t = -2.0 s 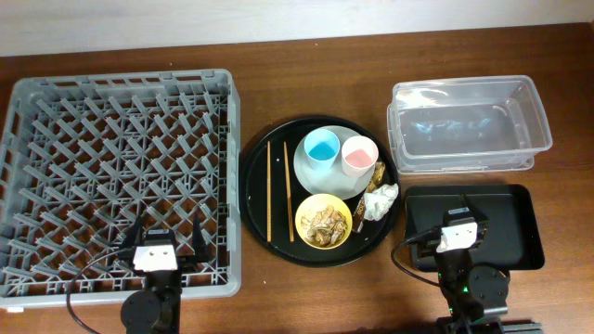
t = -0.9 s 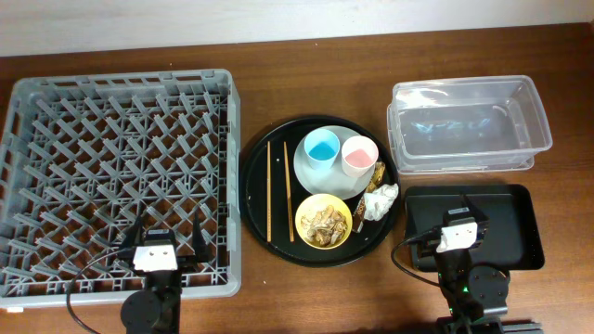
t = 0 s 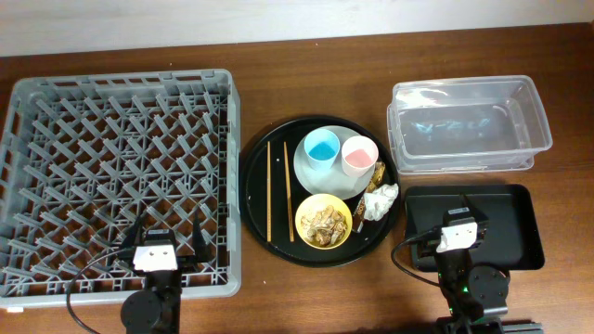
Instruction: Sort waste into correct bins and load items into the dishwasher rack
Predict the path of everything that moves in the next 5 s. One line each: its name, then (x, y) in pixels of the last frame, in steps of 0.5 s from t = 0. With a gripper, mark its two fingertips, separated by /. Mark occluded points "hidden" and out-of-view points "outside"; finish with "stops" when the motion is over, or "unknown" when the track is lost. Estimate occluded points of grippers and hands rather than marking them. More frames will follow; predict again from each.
wooden chopstick: (269, 191) (269, 191) (269, 191) (269, 191) (269, 191) (269, 191) (269, 191) (269, 191) (269, 191) (241, 180) (205, 167)
robot's left gripper: (141, 218)/(193, 215) (144, 215)/(196, 213) (140, 192)/(204, 213) (199, 118)/(239, 133) (265, 176)/(273, 176) (267, 186)/(277, 187) (270, 180)/(277, 181) (266, 185)/(272, 186) (265, 189)/(272, 190) (271, 183)/(271, 183) (202, 152)/(202, 152)

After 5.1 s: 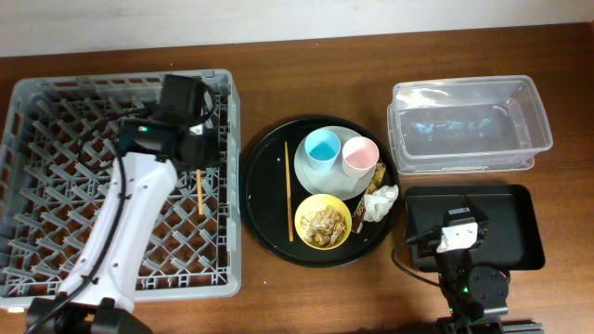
wooden chopstick: (198, 164) (208, 173) (219, 182) stops
wooden chopstick: (289, 192) (289, 192) (289, 192) (289, 192) (289, 192) (289, 192) (288, 190) (268, 182) (193, 168) (190, 183) (191, 186)
robot's left gripper: (197, 153)/(197, 153) (208, 167)/(208, 167) (198, 168)/(221, 167) (253, 169)/(263, 169) (281, 181)/(286, 181) (285, 188)/(291, 188) (290, 188)/(291, 188) (280, 164)/(280, 164) (187, 155)/(187, 155) (186, 175)/(191, 174) (181, 174)/(201, 172)

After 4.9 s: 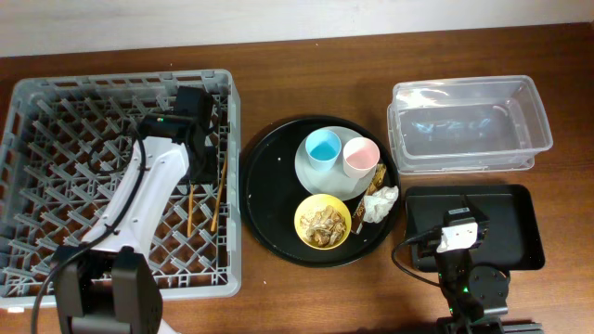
crumpled white napkin: (380, 204) (380, 204) (380, 204) (380, 204) (380, 204) (380, 204) (380, 204) hidden hidden hidden (433, 138)
robot's left gripper: (179, 177)/(199, 176) (112, 152)/(161, 130) stops
robot's right gripper: (409, 203)/(459, 194) (409, 203)/(459, 194) (394, 207)/(440, 190) (413, 183)/(463, 176) (404, 182)/(423, 183) (378, 198)/(404, 200) (373, 200)/(400, 202) (364, 201)/(396, 200) (379, 195)/(380, 195) (435, 121)/(438, 122) (421, 109)/(465, 125)

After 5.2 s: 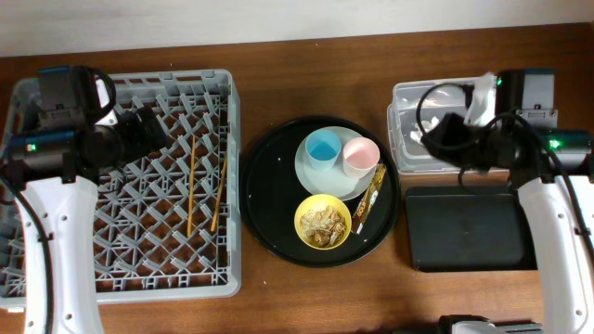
brown and gold wrapper: (368, 198) (368, 198) (368, 198) (370, 201) (382, 199) (429, 169) (457, 150) stops
robot's right gripper: (421, 143)/(428, 147) (363, 199)/(377, 203) (360, 202)/(374, 205) (359, 205)/(370, 208) (384, 180)/(384, 180) (468, 132)/(470, 135) (466, 130)/(506, 161) (422, 211)/(441, 215) (398, 227)/(414, 228) (409, 228)/(415, 228) (411, 223)/(412, 223)

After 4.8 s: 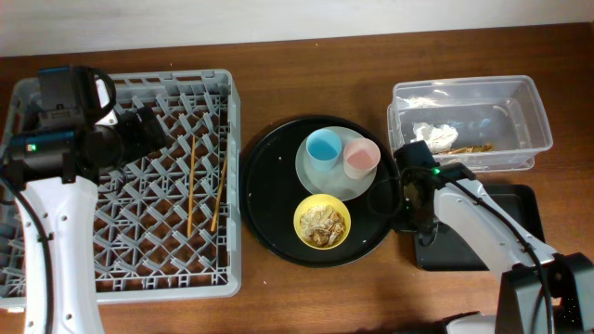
yellow bowl: (323, 221) (323, 221) (323, 221) (323, 221) (323, 221) (323, 221) (323, 221) (323, 221) (323, 221) (326, 222) (348, 218)
robot's right gripper: (411, 226)/(413, 226) (410, 220)/(410, 220) (408, 221)/(408, 221) (404, 219)/(404, 219) (396, 222)/(409, 219) (310, 222)/(324, 214) (285, 232)/(297, 225) (296, 237)/(305, 231) (296, 240)/(304, 235) (298, 240)/(302, 238) (310, 232)/(310, 232)

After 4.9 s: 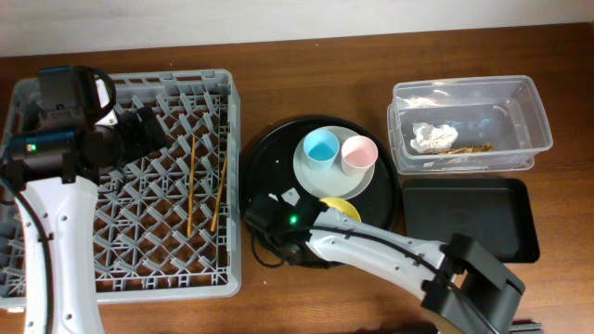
yellow bowl: (332, 225) (408, 194) (457, 188) (462, 191) (458, 205) (461, 204) (437, 191) (329, 217) (323, 227) (320, 231) (320, 231)
peanut shells and rice scraps: hidden (408, 200) (466, 200) (471, 222) (469, 226) (470, 224) stops
robot's right gripper: (308, 238)/(308, 238) (380, 192)/(380, 192) (455, 171)/(455, 171) (466, 184)/(466, 184) (479, 193)/(479, 193) (486, 187)/(486, 187) (447, 166)/(447, 166) (302, 224)/(302, 224) (298, 226)/(308, 222) (347, 164)/(364, 160) (342, 169)/(357, 163)

